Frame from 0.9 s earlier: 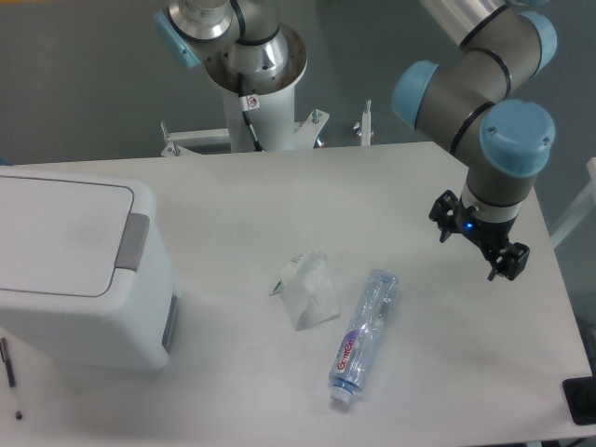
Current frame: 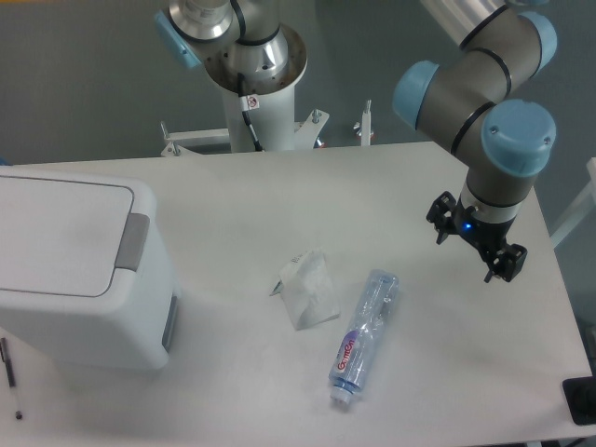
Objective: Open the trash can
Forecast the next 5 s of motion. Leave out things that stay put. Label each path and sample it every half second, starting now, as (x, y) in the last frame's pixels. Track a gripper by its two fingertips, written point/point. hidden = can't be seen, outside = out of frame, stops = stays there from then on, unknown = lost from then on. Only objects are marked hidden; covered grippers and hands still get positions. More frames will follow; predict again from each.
gripper: (490, 280)/(443, 245) (479, 281)/(431, 250) (464, 284)/(410, 261) (436, 287)/(381, 267) (371, 292)/(315, 275) (312, 289)/(251, 271) (238, 276)/(170, 251) (203, 270)/(135, 246) (208, 273)/(141, 252) (203, 276)/(136, 256) (202, 276)/(136, 256)

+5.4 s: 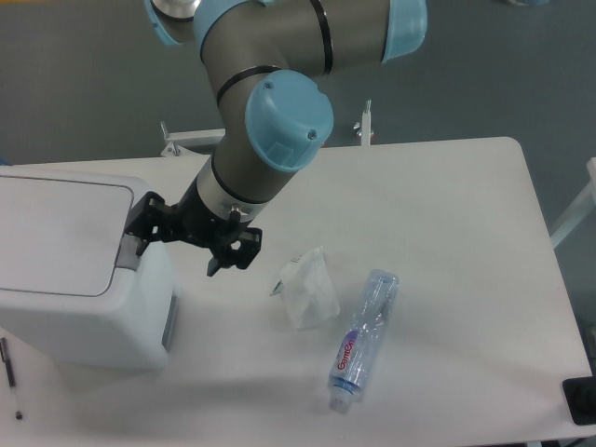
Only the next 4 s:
gripper: (203, 275)/(137, 256) (203, 275)/(137, 256) (201, 276)/(135, 256) (201, 276)/(135, 256) (201, 274)/(135, 254) (210, 289)/(141, 266) (366, 309)/(303, 293) (455, 311)/(398, 286) (474, 310)/(417, 283)

